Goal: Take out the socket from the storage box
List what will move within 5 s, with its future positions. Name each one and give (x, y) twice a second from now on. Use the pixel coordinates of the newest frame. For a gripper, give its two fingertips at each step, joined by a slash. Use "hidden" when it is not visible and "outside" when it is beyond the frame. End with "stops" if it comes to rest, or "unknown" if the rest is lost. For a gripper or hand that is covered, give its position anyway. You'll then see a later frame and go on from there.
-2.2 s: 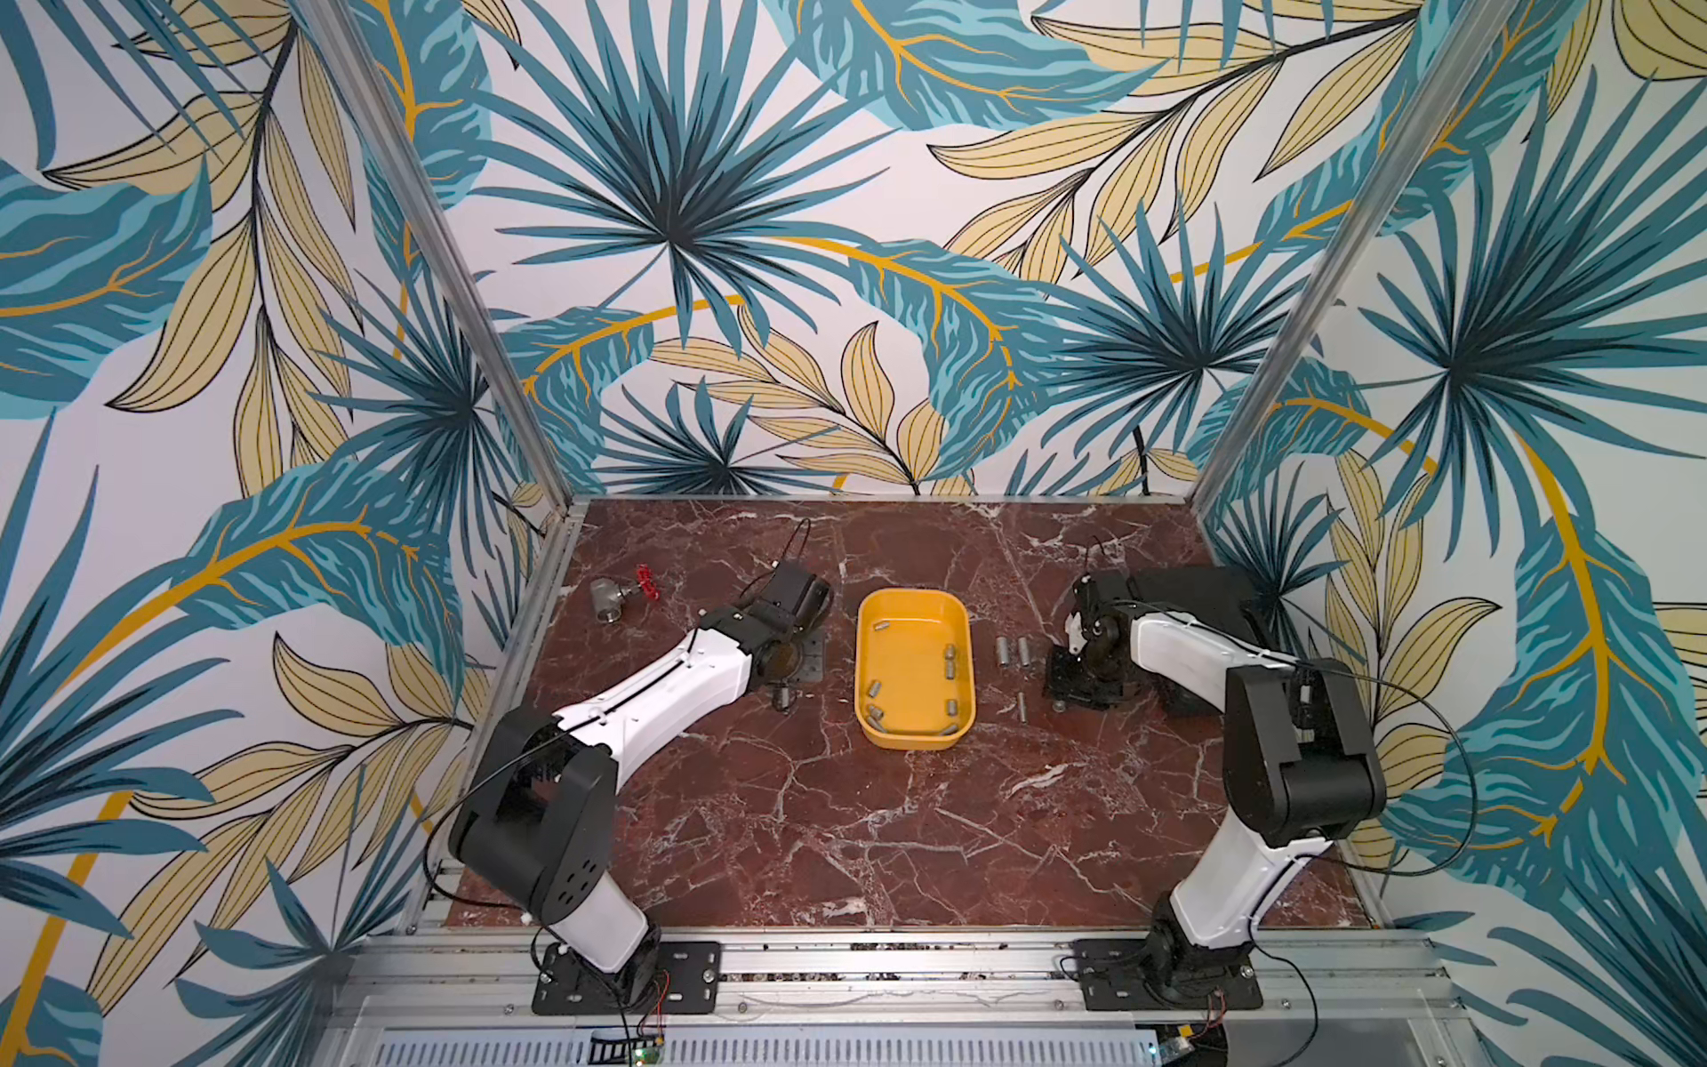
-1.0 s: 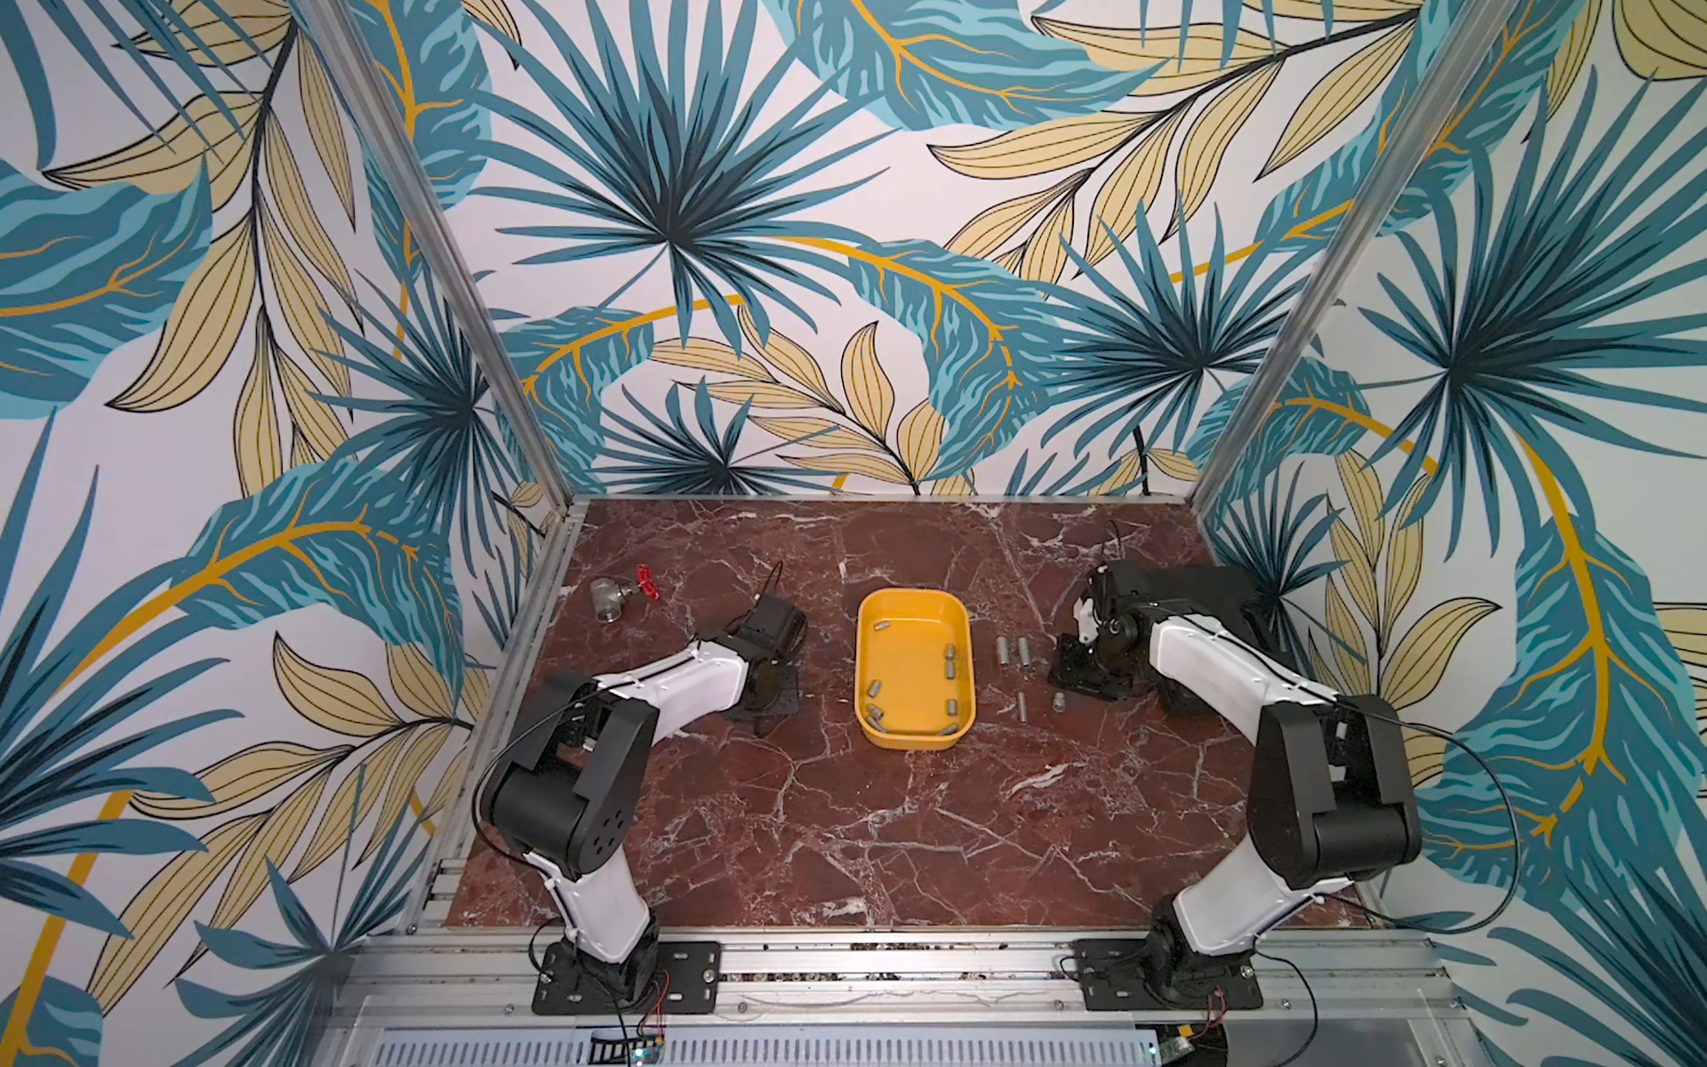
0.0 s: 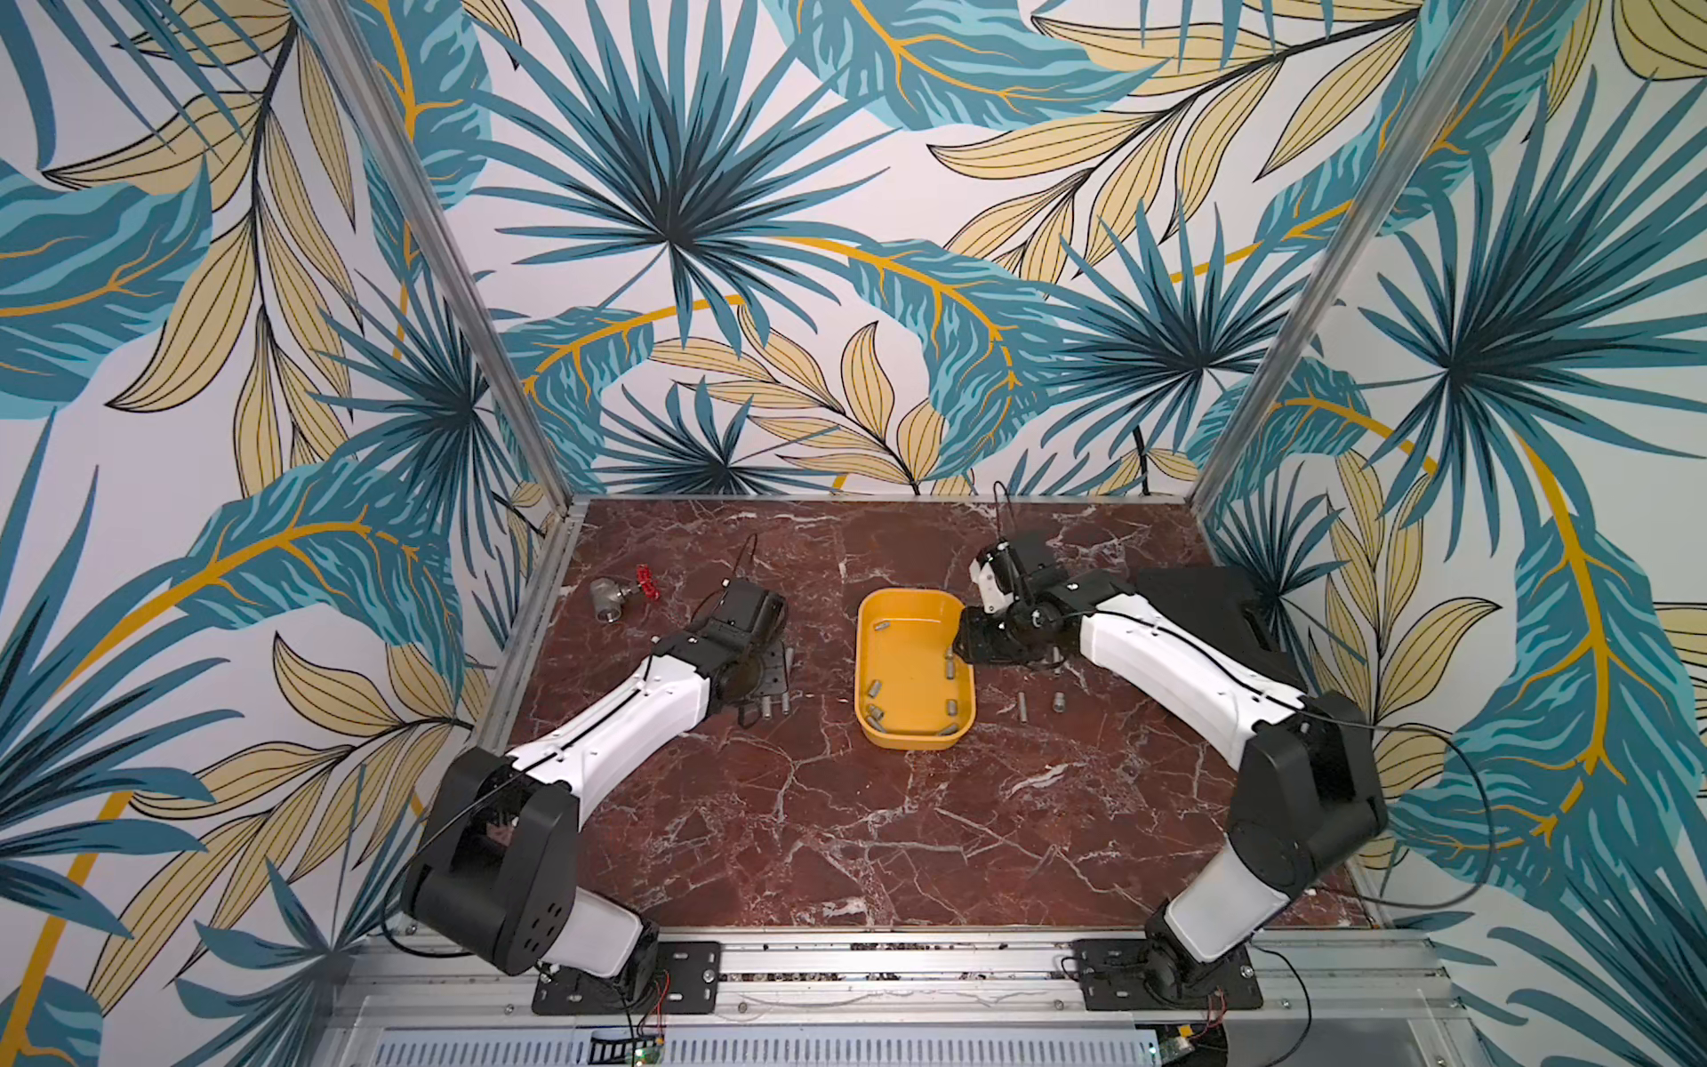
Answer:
robot's left gripper: (745, 674)/(771, 670) (733, 707)/(759, 702) stops
robot's right gripper: (953, 650)/(976, 651) (884, 681)/(906, 679) (866, 690)/(887, 688) (882, 693)/(891, 691) (889, 679)/(896, 678) (960, 618)/(967, 619) (980, 689)/(988, 689) (1000, 695)/(1007, 696) (1010, 695)/(1017, 696) (1006, 695)/(1021, 697) (1008, 686)/(1032, 690)

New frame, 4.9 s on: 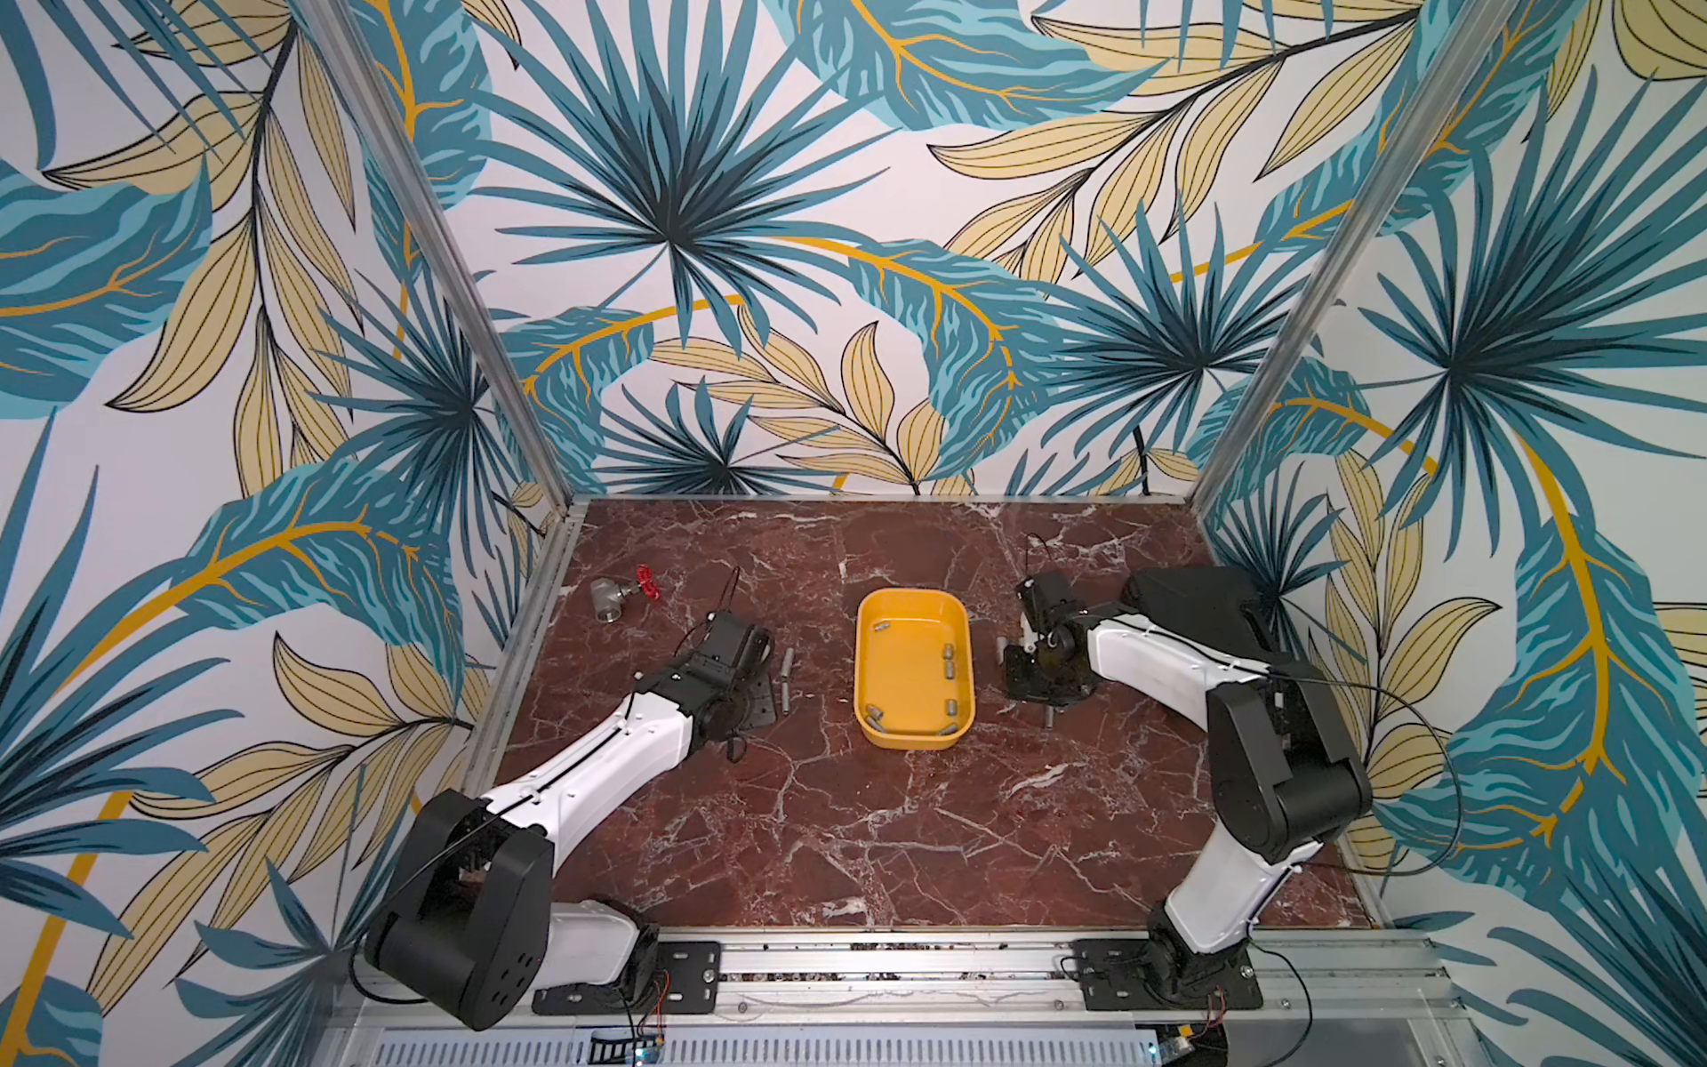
short metal socket: hidden (1072, 702) hidden hidden hidden hidden hidden hidden hidden (1038, 694) (1038, 694)
robot's left gripper: (735, 706)/(762, 700) (735, 708)/(763, 702) (736, 708)/(764, 703) (738, 709)/(765, 704) (736, 715)/(763, 710) (736, 715)/(763, 710) (736, 715)/(763, 710) (738, 715)/(766, 710) (834, 656)/(863, 658) (925, 663)/(951, 670) (939, 668)/(963, 676)
robot's right gripper: (1007, 690)/(1030, 694) (1018, 671)/(1043, 674) (1074, 695)/(1102, 702) (1075, 702)/(1096, 707) (1079, 701)/(1090, 703) (1049, 678)/(1060, 680) (1031, 694)/(1045, 697) (1028, 690)/(1046, 693) (1038, 647)/(1058, 651) (1062, 662)/(1083, 668) (1070, 676)/(1090, 684)

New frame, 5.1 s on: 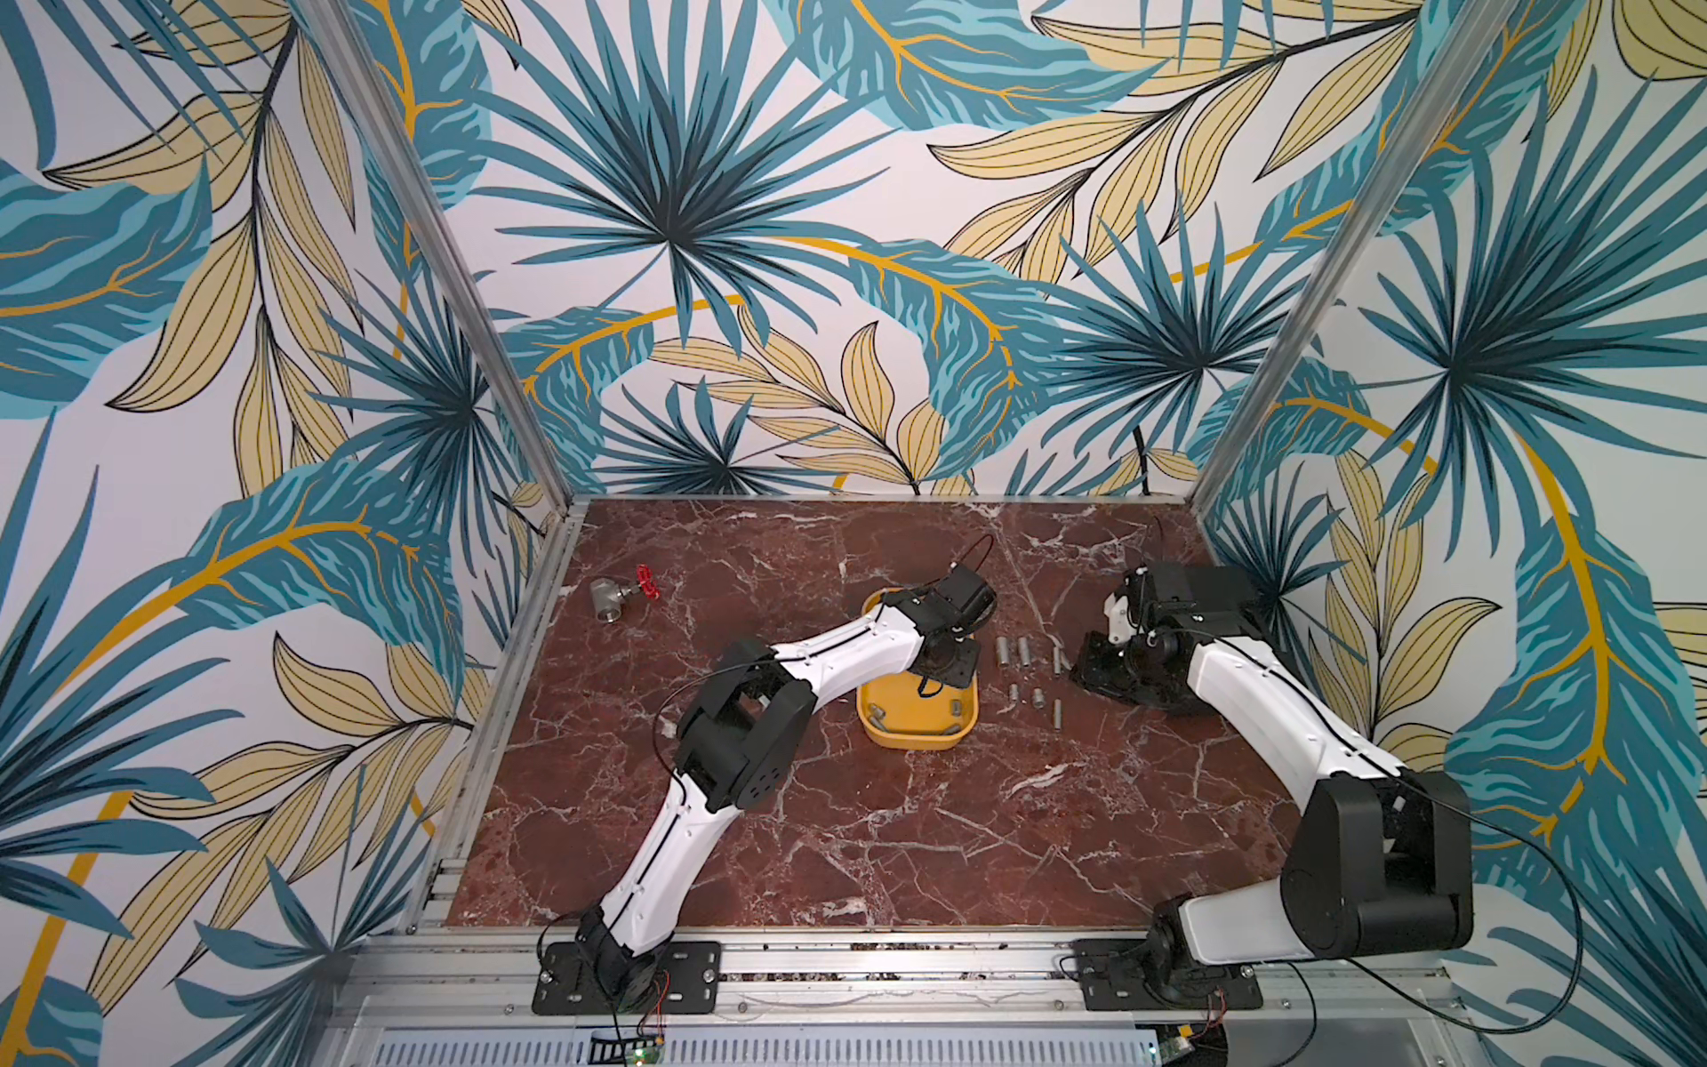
robot's left gripper: (940, 665)/(964, 672) (938, 663)/(957, 670) (934, 665)/(941, 669) (876, 603)/(885, 604) (740, 689)/(749, 688) (739, 712)/(748, 711) (739, 705)/(752, 704) (735, 701)/(752, 699) (733, 702)/(751, 701) (731, 695)/(749, 693) (720, 674)/(741, 671)
robot's right gripper: (1070, 676)/(1090, 684) (1069, 675)/(1089, 683) (1069, 675)/(1088, 683) (1069, 675)/(1088, 683) (1067, 674)/(1086, 681) (1068, 677)/(1087, 684) (1068, 676)/(1088, 683) (1063, 654)/(1084, 662) (1052, 652)/(1073, 659) (1010, 637)/(1032, 641) (928, 623)/(949, 622)

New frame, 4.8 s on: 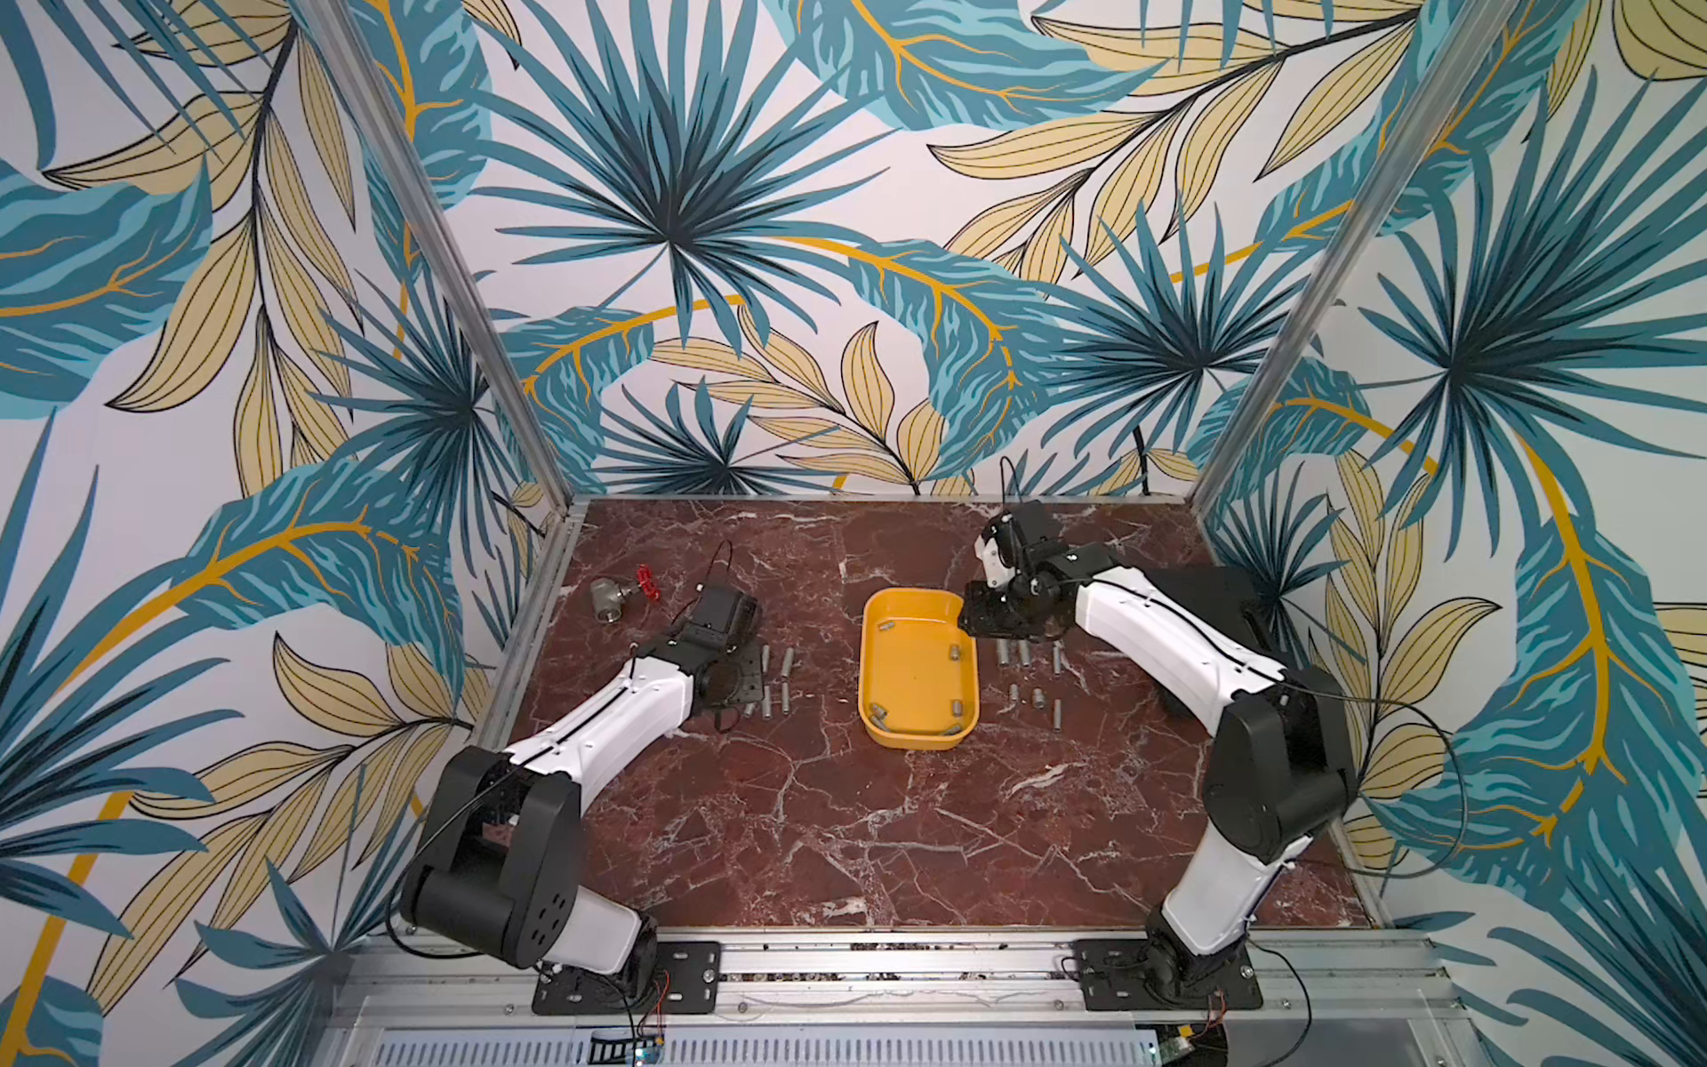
small thin metal socket: (886, 627) (886, 627) hidden hidden hidden hidden hidden hidden hidden hidden (1027, 734)
robot's left gripper: (725, 683)/(746, 680) (716, 698)/(737, 694) (718, 709)/(740, 704) (718, 722)/(739, 716) (720, 724)/(742, 718) (720, 723)/(742, 717) (718, 729)/(740, 723) (720, 729)/(741, 722) (722, 729)/(743, 723) (728, 717)/(750, 711) (804, 649)/(828, 648)
robot's right gripper: (959, 625)/(980, 626) (899, 624)/(921, 622) (880, 623)/(902, 619) (876, 619)/(897, 615) (875, 624)/(894, 620) (886, 627)/(892, 625) (914, 610)/(919, 609) (996, 695)/(1001, 695) (1016, 732)/(1021, 733) (1016, 729)/(1028, 730) (1026, 689)/(1042, 691)

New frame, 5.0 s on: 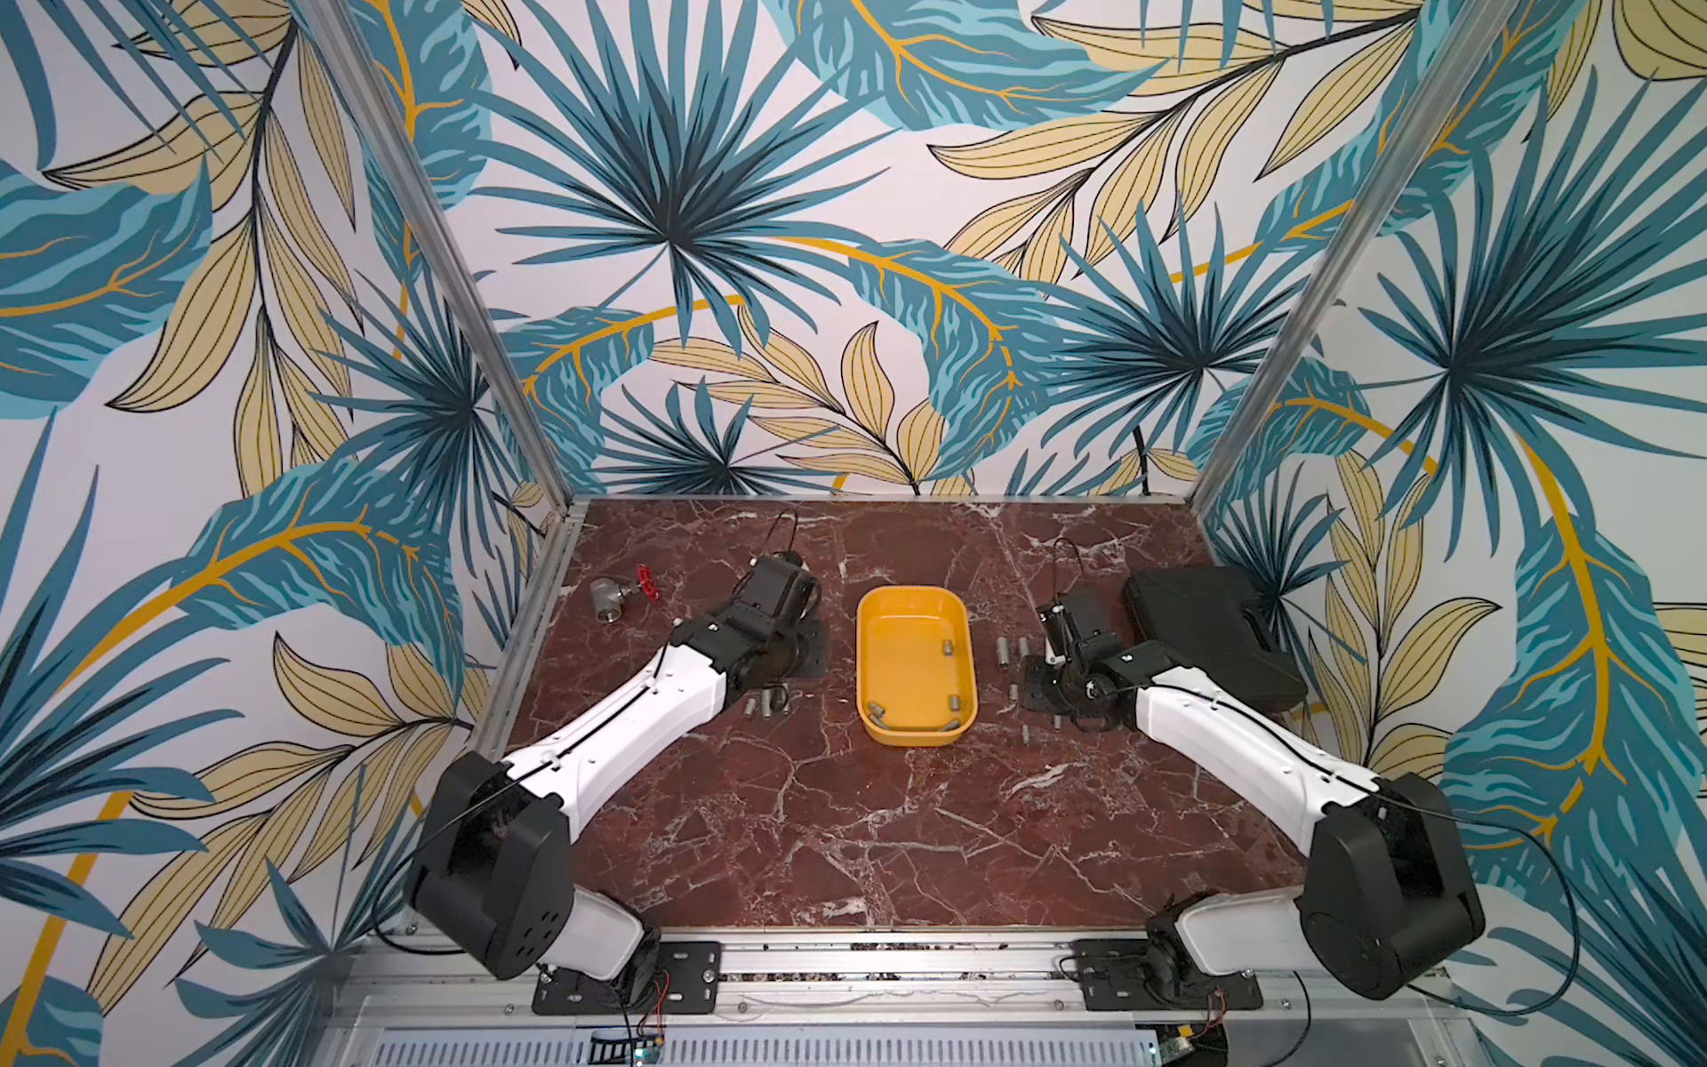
robot's left gripper: (804, 649)/(828, 648) (905, 638)/(928, 643) (929, 637)/(951, 643) (931, 644)/(953, 650) (939, 640)/(961, 646) (941, 644)/(955, 648) (935, 648)/(945, 652) (916, 589)/(926, 592) (781, 684)/(791, 685) (784, 729)/(794, 729) (783, 740)/(796, 739)

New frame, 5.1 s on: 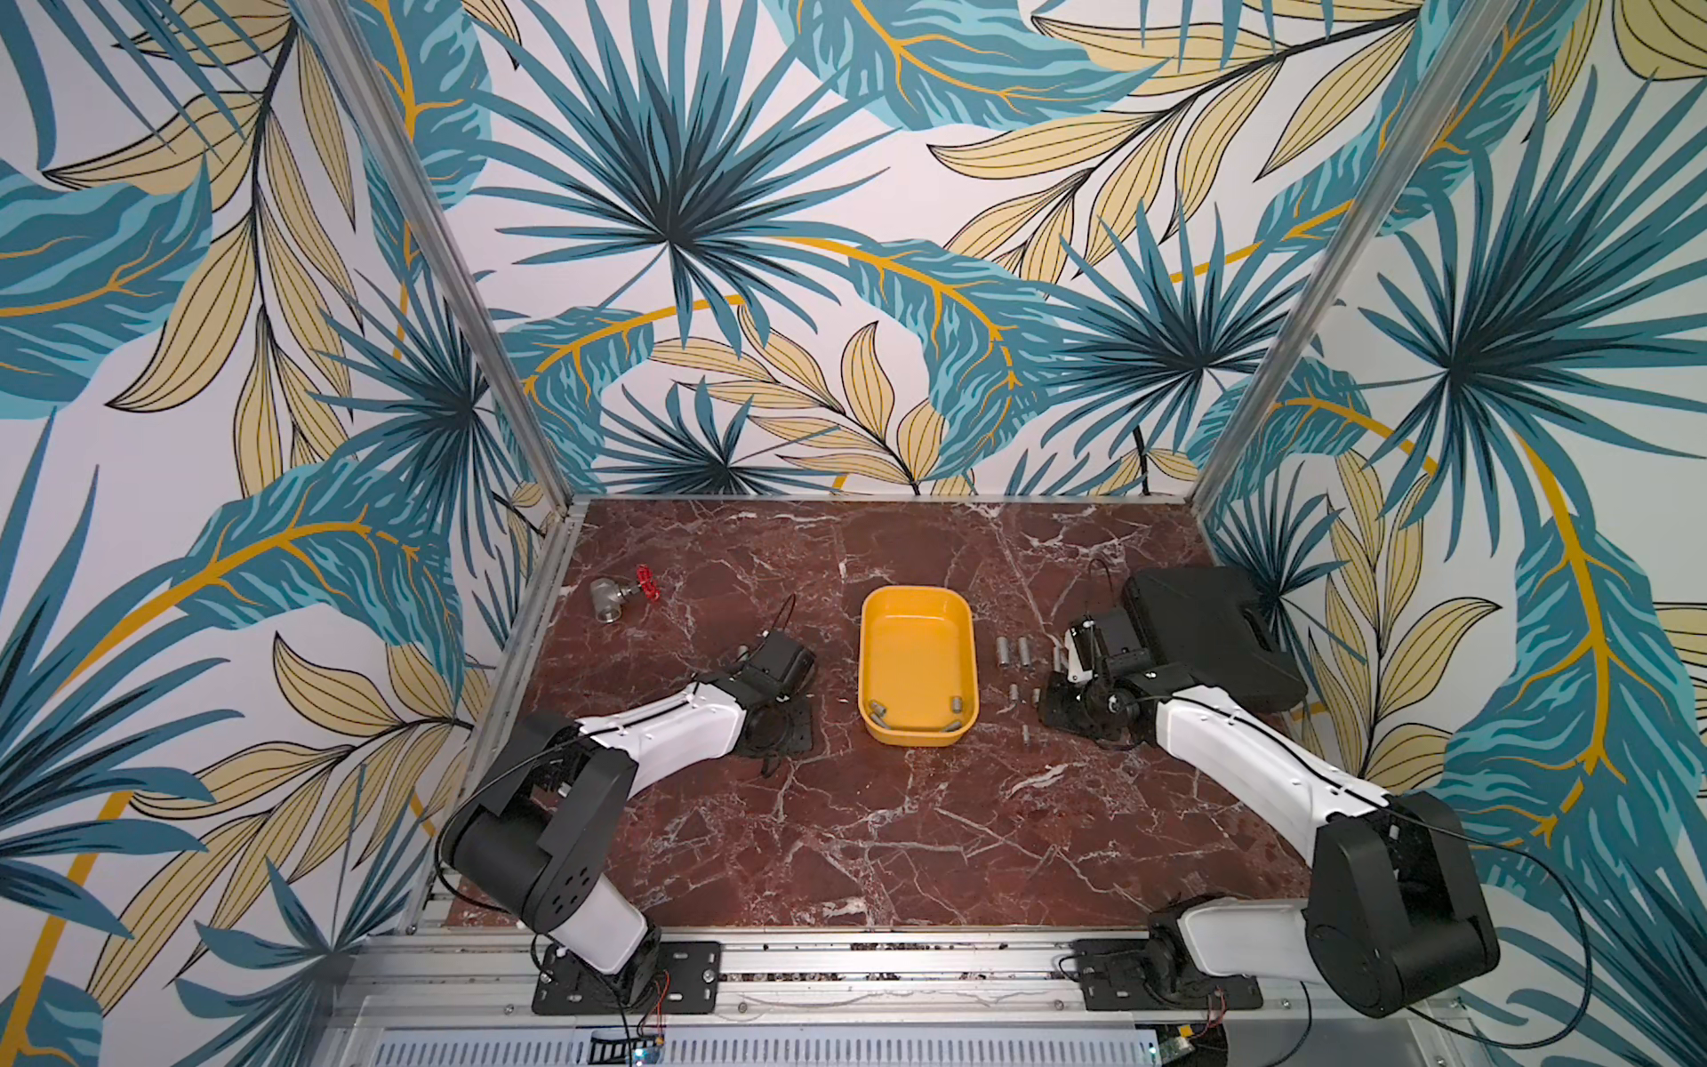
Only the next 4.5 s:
robot's left gripper: (783, 739)/(798, 738) (781, 739)/(800, 738) (769, 742)/(789, 740) (762, 738)/(783, 736) (758, 734)/(781, 732) (774, 734)/(797, 733) (794, 737)/(816, 737) (791, 737)/(801, 737) (743, 710)/(753, 709) (730, 719)/(739, 718)
robot's right gripper: (1039, 709)/(1054, 713) (1037, 703)/(1053, 707) (1038, 704)/(1054, 708) (1035, 692)/(1051, 696) (1006, 669)/(1023, 672) (977, 663)/(995, 666) stops

